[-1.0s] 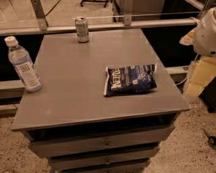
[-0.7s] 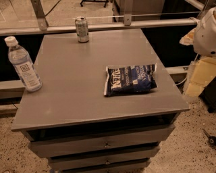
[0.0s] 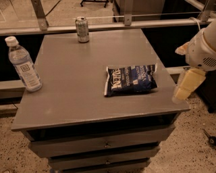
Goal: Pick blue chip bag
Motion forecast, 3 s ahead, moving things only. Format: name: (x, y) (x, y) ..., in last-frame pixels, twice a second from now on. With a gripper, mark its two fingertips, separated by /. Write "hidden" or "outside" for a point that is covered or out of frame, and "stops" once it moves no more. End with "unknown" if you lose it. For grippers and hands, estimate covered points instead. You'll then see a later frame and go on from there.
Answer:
blue chip bag: (130, 80) (130, 80) (130, 80) (128, 80) (122, 79) (123, 74) (129, 68)
robot gripper: (175, 101)/(176, 51) (165, 101)/(170, 57) (156, 97)/(163, 60) (148, 90)/(155, 64) (142, 78)/(143, 74) (143, 68)/(144, 65) (145, 55)/(146, 52)

